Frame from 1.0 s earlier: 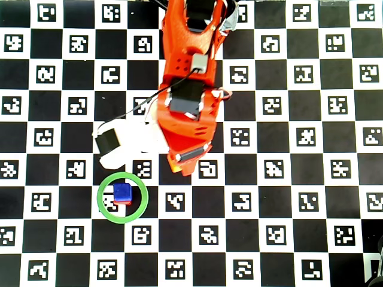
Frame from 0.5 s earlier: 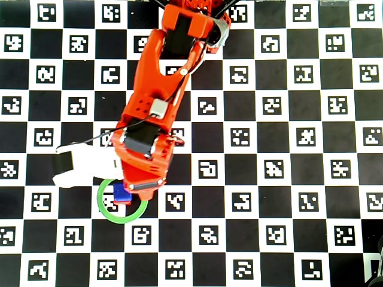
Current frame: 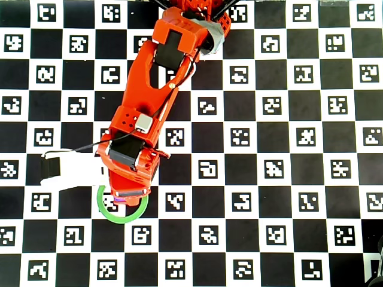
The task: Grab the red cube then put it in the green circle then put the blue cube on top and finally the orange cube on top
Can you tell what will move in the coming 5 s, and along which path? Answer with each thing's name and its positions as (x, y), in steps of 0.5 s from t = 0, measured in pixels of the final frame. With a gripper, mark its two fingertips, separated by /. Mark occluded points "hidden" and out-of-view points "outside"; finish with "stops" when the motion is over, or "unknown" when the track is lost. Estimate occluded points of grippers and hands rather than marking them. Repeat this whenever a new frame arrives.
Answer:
red robot gripper: (128, 179)/(130, 197) (123, 182)/(123, 200) (123, 184)/(123, 202) (121, 183)/(121, 201) (119, 182)/(119, 200) (120, 181)/(120, 200) (120, 181)/(120, 221) (120, 178)/(123, 226) (126, 160)/(129, 207) (137, 138)/(138, 143) (153, 132)/(156, 136)

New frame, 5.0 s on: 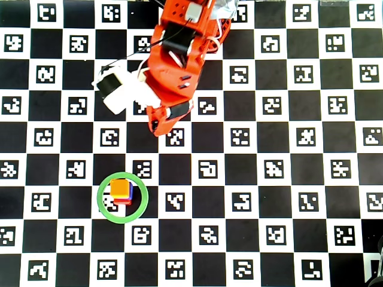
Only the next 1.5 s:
red robot gripper: (153, 132)/(156, 136) (183, 129)/(187, 129) (185, 118)/(188, 118) (186, 109)/(189, 110)

